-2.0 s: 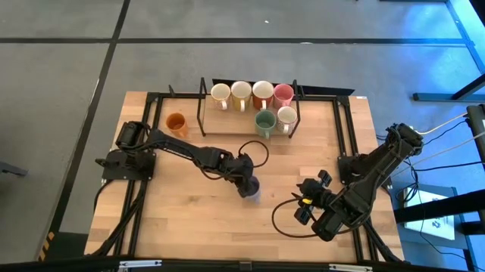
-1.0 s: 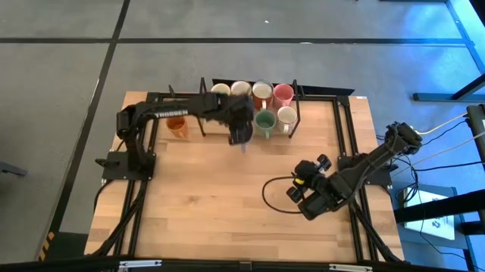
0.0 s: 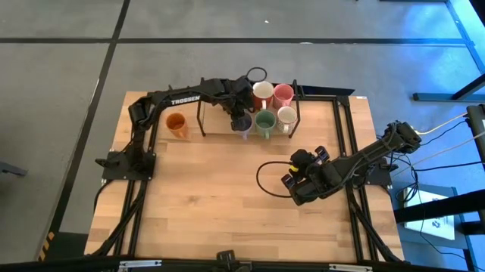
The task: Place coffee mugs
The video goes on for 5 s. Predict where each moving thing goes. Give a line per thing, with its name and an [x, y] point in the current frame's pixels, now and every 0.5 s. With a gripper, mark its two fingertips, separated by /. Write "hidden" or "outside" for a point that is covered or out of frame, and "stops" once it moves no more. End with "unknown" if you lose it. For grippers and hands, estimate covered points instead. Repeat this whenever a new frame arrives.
orange mug: [177, 125] [177, 125] [177, 125] [177, 125] [177, 125] [177, 125] [177, 125] [178, 128] [178, 134] [179, 139] [186, 140]
robot's left gripper: [243, 114]/[243, 115] [244, 113]/[244, 114] [242, 109]/[243, 113] [241, 105]/[242, 109] [217, 101]/[218, 106] [181, 105]/[183, 108] [173, 110]/[176, 113] [174, 112]/[176, 115] [172, 117]/[174, 119] [171, 119]/[171, 120] [182, 137]/[183, 137]
robot's right gripper: [290, 162]/[296, 157] [290, 162]/[296, 157] [290, 163]/[296, 158] [290, 164]/[296, 159] [287, 164]/[293, 159] [287, 165]/[293, 159] [287, 164]/[293, 159] [287, 164]/[293, 159] [287, 162]/[293, 157] [287, 163]/[292, 157] [286, 171]/[291, 165]

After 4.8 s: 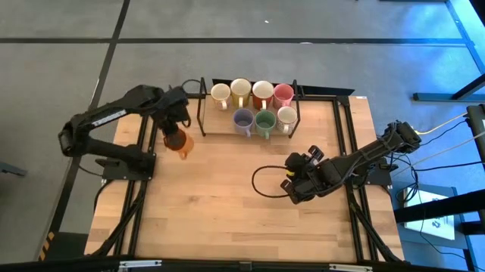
orange mug: [179, 143] [196, 136] [213, 130] [217, 127] [219, 125] [221, 124] stops
robot's left gripper: [175, 131]/[176, 132] [203, 134]/[203, 134] [217, 118]/[217, 119] [215, 115]/[215, 116] [218, 112]/[218, 113] [220, 111]/[220, 112] [220, 112]/[220, 113] [221, 108]/[221, 111] [222, 106]/[222, 110] [226, 102]/[227, 106] [211, 131]/[211, 133]
robot's right gripper: [287, 167]/[292, 161] [284, 179]/[288, 173] [284, 181]/[288, 174] [282, 182]/[287, 176] [281, 181]/[286, 175] [280, 182]/[285, 176] [280, 182]/[285, 176] [280, 182]/[285, 176] [280, 182]/[285, 176] [279, 181]/[283, 174] [276, 180]/[276, 178]

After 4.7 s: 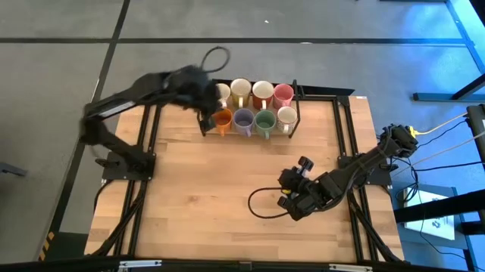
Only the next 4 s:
robot's left gripper: [222, 105]/[223, 108] [203, 139]/[203, 140] [207, 141]/[207, 143] [204, 136]/[204, 138] [199, 140]/[199, 142] [197, 147]/[197, 149] [193, 148]/[193, 149] stops
robot's right gripper: [278, 180]/[282, 173] [271, 190]/[271, 189] [287, 168]/[287, 168] [291, 155]/[291, 155] [298, 161]/[298, 160] [306, 164]/[306, 164] [307, 159]/[306, 158] stops

